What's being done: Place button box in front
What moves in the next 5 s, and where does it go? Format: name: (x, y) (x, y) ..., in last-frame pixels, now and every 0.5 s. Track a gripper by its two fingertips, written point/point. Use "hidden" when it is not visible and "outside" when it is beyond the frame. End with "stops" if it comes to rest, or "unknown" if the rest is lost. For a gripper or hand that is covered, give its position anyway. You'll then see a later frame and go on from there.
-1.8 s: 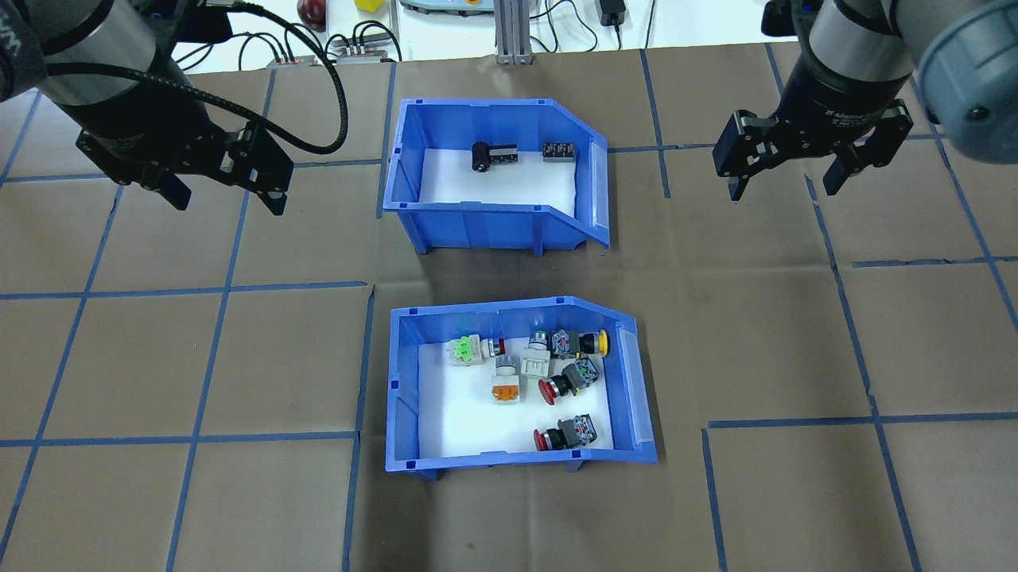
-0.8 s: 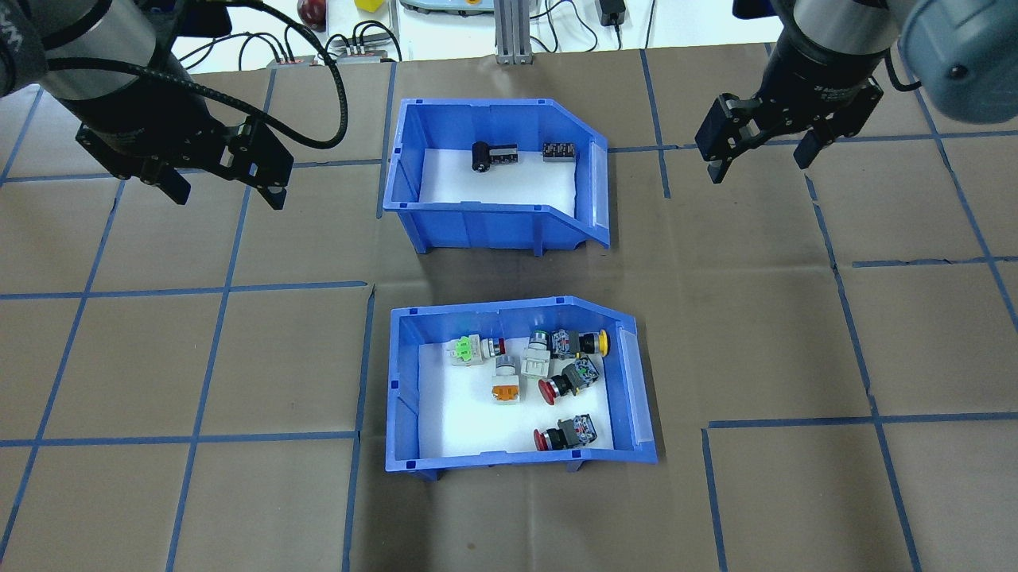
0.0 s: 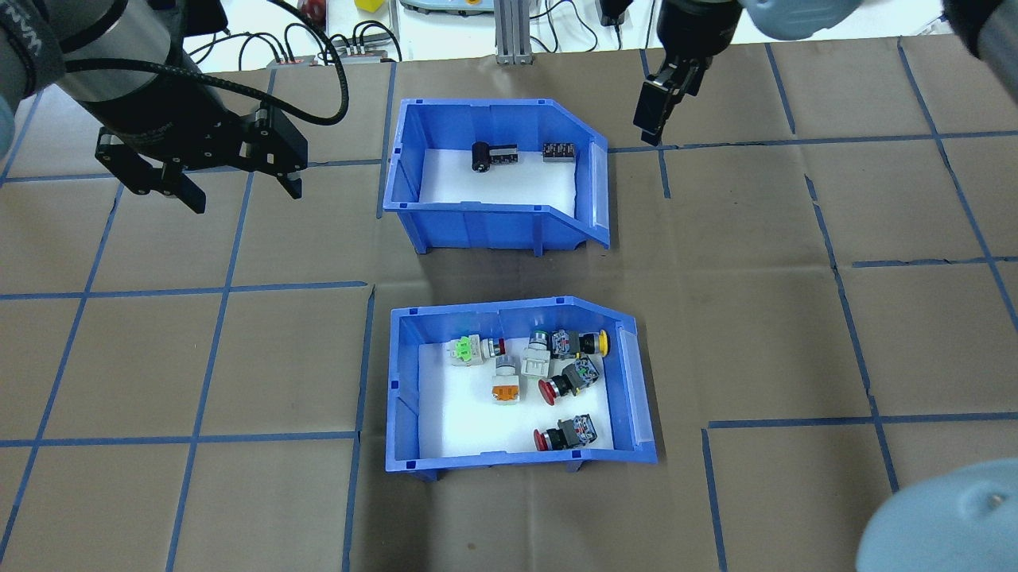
blue bin with black parts: (498, 173) (498, 173) (498, 173) (498, 173) (498, 173) (497, 164) (516, 139) (599, 96) (711, 77) (803, 118) (830, 170)
blue bin with colorful buttons: (519, 386) (519, 386) (519, 386) (519, 386) (519, 386) (519, 386) (519, 386) (519, 387) (509, 362) (478, 281) (486, 208)
robot's left gripper: (208, 205)/(296, 192) (292, 297)/(367, 243) (393, 435)/(427, 352) (464, 497)/(464, 412) (466, 505)/(466, 426) (468, 498)/(467, 423) (485, 479)/(484, 425) (502, 468)/(502, 468) (505, 449)/(505, 449) (458, 350)/(458, 350) (470, 262)/(470, 262)
robot's right gripper: (649, 140)/(686, 95) (565, 153)/(576, 99) (487, 180)/(491, 128) (466, 217)/(469, 168) (475, 231)/(476, 218) (471, 213)/(472, 210) (483, 185)/(484, 182) (566, 134)/(566, 130) (696, 116)/(696, 111) (814, 164)/(812, 159) (834, 232)/(832, 227)

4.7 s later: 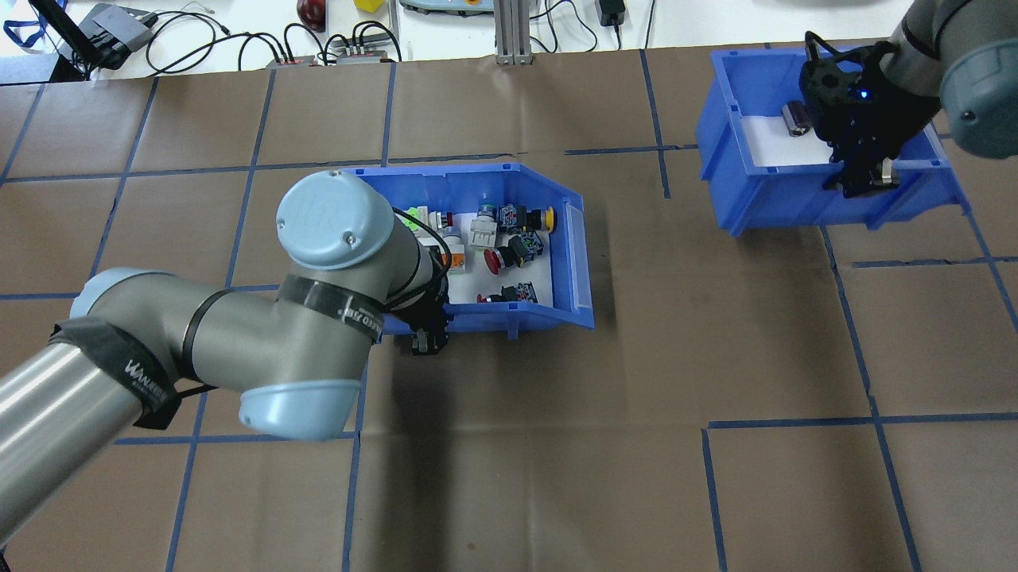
blue bin with black parts: (825, 140) (833, 186) (832, 198) (832, 200) (832, 209) (829, 241) (816, 285) (784, 311) (724, 334) (638, 347) (585, 356)
blue bin with colorful buttons: (466, 251) (496, 186) (519, 168) (535, 160) (536, 166) stops
robot's left gripper: (449, 318)/(449, 318) (483, 240)/(483, 240) (509, 219)/(509, 217) (515, 232)/(519, 183) (513, 233)/(520, 179) (472, 217)/(493, 159) (342, 192)/(403, 150) (238, 164)/(316, 161) (213, 174)/(293, 183) (216, 183)/(295, 193) (218, 183)/(297, 193)
robot's right gripper: (828, 191)/(827, 186) (833, 246)/(831, 241) (831, 259)/(829, 253) (830, 259)/(829, 254) (830, 266)/(828, 261) (826, 308)/(824, 302) (811, 362)/(810, 356) (774, 383)/(774, 377) (703, 411)/(703, 404) (612, 423)/(613, 416) (559, 432)/(559, 425)

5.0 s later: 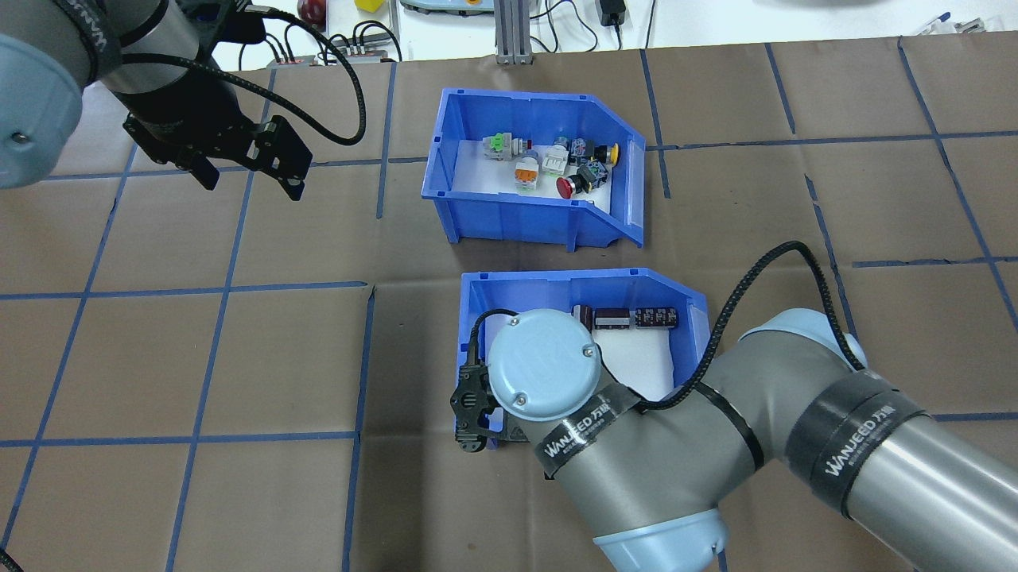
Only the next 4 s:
robot's left gripper: (218, 183)/(297, 193) (219, 184)/(297, 194) (219, 181)/(297, 191) (215, 173)/(294, 182) (212, 174)/(292, 184) (211, 175)/(291, 185) (211, 178)/(291, 188) (213, 191)/(293, 202) (215, 215)/(294, 225)
robot's right gripper: (560, 431)/(560, 424) (558, 458)/(554, 405) (559, 463)/(555, 391) (565, 431)/(564, 355) (637, 341)/(652, 267) (707, 247)/(759, 190) (718, 205)/(803, 184) (726, 187)/(816, 193) (727, 195)/(817, 203)

